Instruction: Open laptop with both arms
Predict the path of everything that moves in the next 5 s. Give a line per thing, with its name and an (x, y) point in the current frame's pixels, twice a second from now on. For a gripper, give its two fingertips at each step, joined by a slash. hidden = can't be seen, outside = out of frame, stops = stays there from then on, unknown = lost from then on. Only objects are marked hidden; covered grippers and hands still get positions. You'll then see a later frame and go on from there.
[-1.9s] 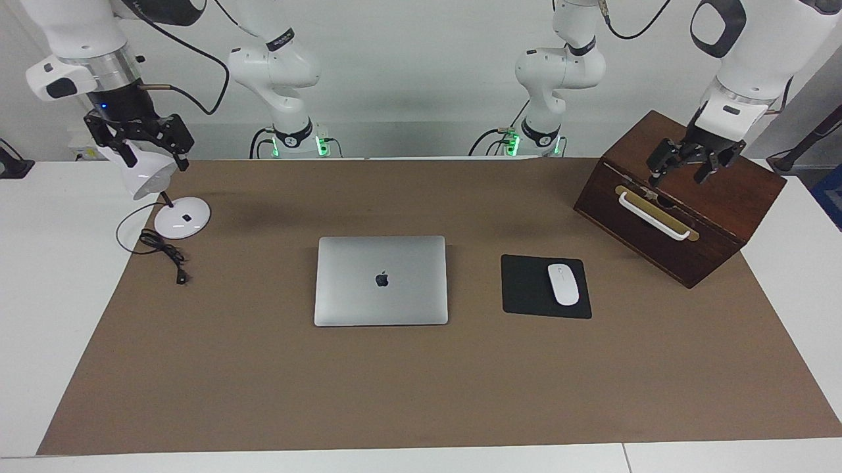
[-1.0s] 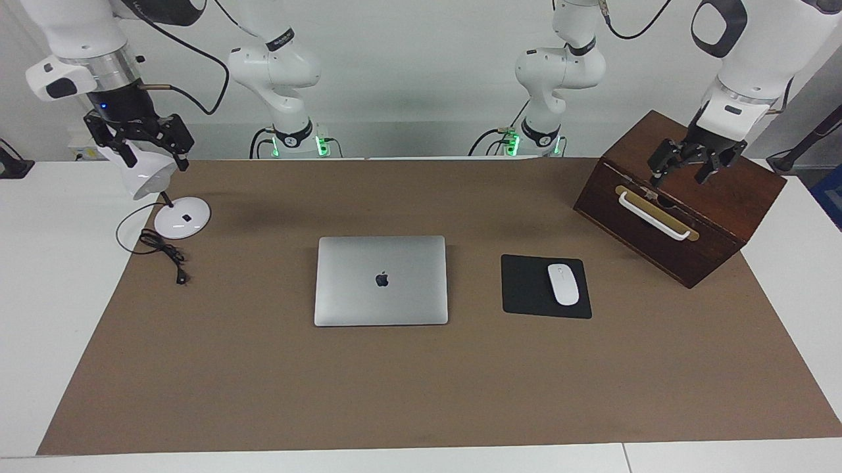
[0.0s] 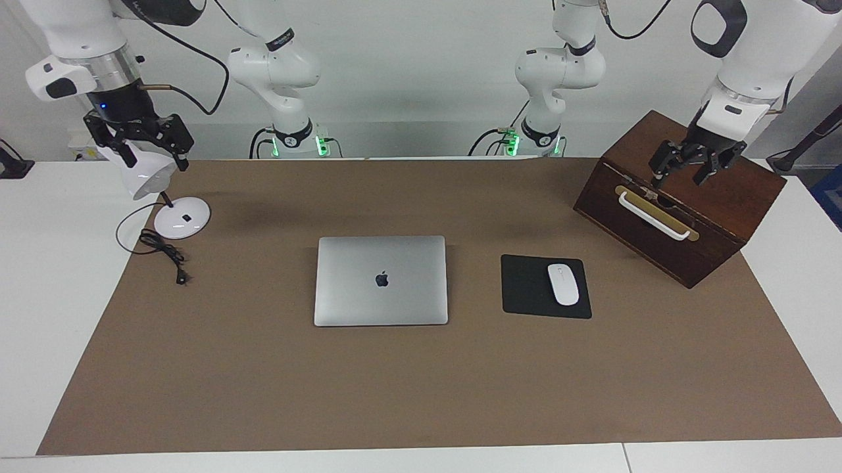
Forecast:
robot's left gripper: (657, 184)/(697, 180) (677, 192)/(689, 191) (696, 198)/(696, 198) (703, 208)/(703, 208) (675, 228)/(676, 228) (614, 232)/(615, 232) (566, 219)/(566, 219) (515, 210)/(515, 210) (481, 215)/(481, 215) (459, 222)/(460, 223) (446, 222)/(446, 222)
robot's right gripper: (134, 164)/(183, 168) (134, 164)/(183, 168) (130, 164)/(178, 168) (174, 184)/(221, 184) (242, 214)/(281, 213) (304, 211)/(336, 209) (360, 201)/(385, 197) (370, 201)/(387, 202) (376, 212)/(389, 215) (387, 215)/(397, 218) (386, 223)/(395, 224)

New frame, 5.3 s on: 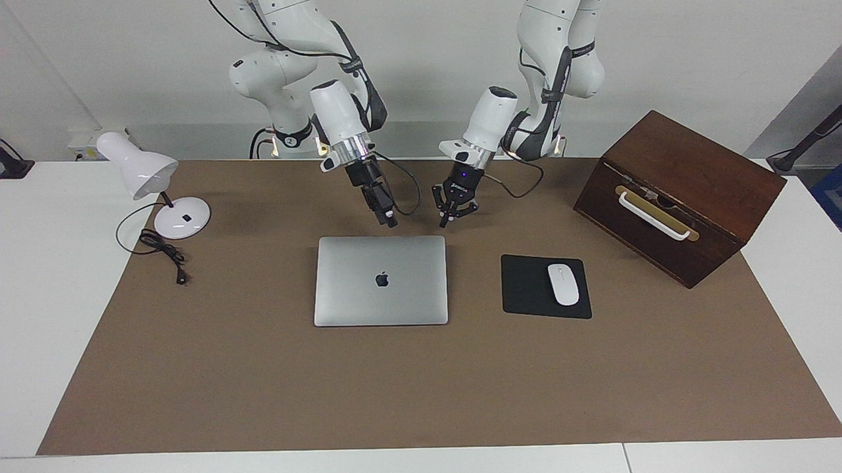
robot's left gripper: (442, 227)/(442, 227) (439, 240)/(439, 240) (440, 247)/(440, 248) (442, 257)/(443, 257) stops
robot's right gripper: (385, 224)/(394, 226) (393, 219)/(402, 222) (386, 225)/(394, 229) (380, 230)/(388, 236) (381, 231)/(389, 236) (381, 231)/(389, 236) (381, 234)/(389, 239) (384, 238)/(392, 244) (387, 240)/(395, 245) stops

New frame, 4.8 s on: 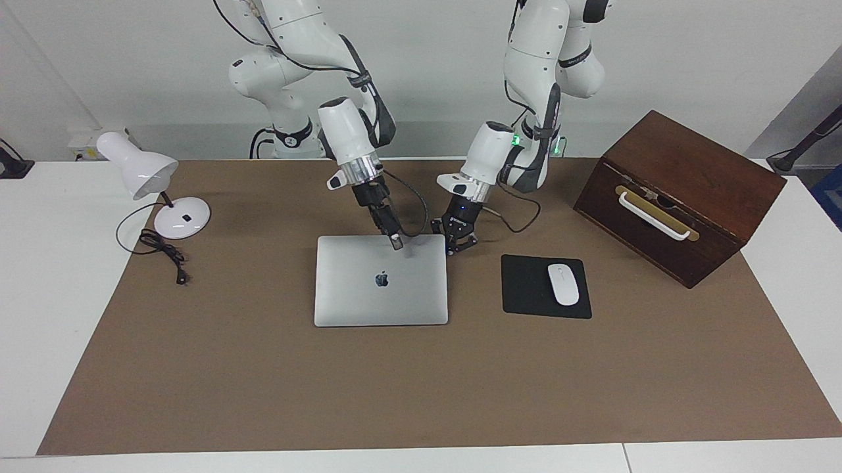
robot's right gripper: (390, 242)/(399, 249) (394, 243)/(403, 251) (396, 245)/(407, 255) (388, 250)/(403, 261) (377, 251)/(397, 264) (362, 254)/(387, 266) (350, 256)/(380, 265) (336, 258)/(369, 266) (321, 267)/(358, 272) (308, 274)/(348, 277) (299, 280)/(340, 282)

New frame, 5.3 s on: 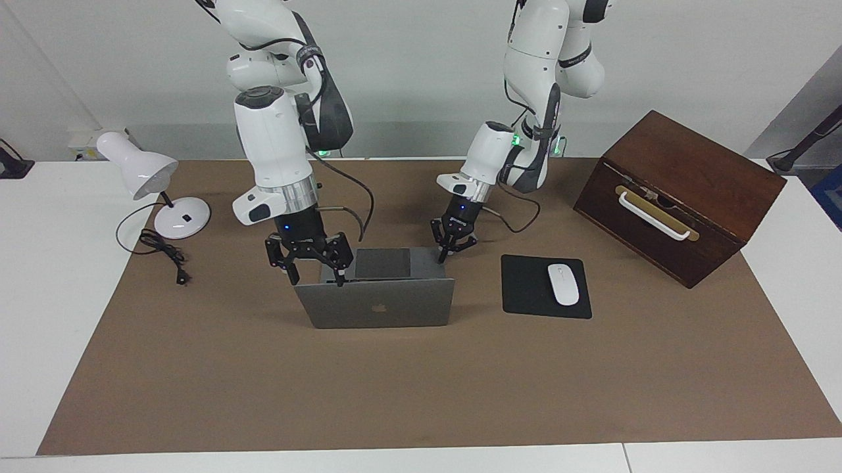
robot's left gripper: (441, 262)/(441, 262) (441, 262)/(441, 262) (441, 262)/(441, 262) (439, 262)/(439, 262) (438, 263)/(438, 263) (448, 263)/(449, 263) (481, 260)/(481, 260) (508, 254)/(508, 254) (569, 228)/(570, 228) (617, 209)/(617, 209) (677, 191)/(678, 191)
robot's right gripper: (297, 283)/(339, 284) (291, 288)/(334, 289) (280, 289)/(324, 290) (224, 266)/(271, 268) (165, 193)/(214, 195) (141, 166)/(188, 169) (147, 168)/(194, 171) (149, 171)/(195, 174) stops

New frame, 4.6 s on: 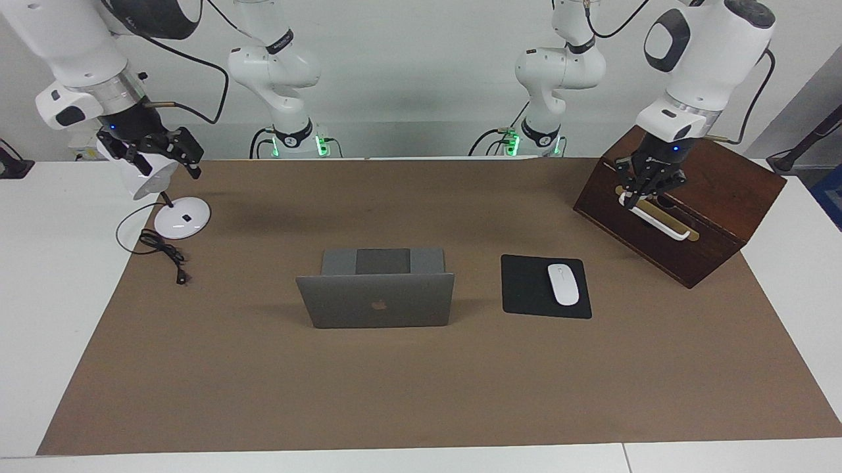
robot's left gripper: (629, 205)/(629, 205) (685, 188)/(685, 188) (691, 196)/(691, 196) (683, 212)/(683, 212) (680, 210)/(680, 210) (677, 208)/(678, 208) (666, 205)/(698, 203) (664, 199)/(707, 197) (661, 196)/(704, 194) stops

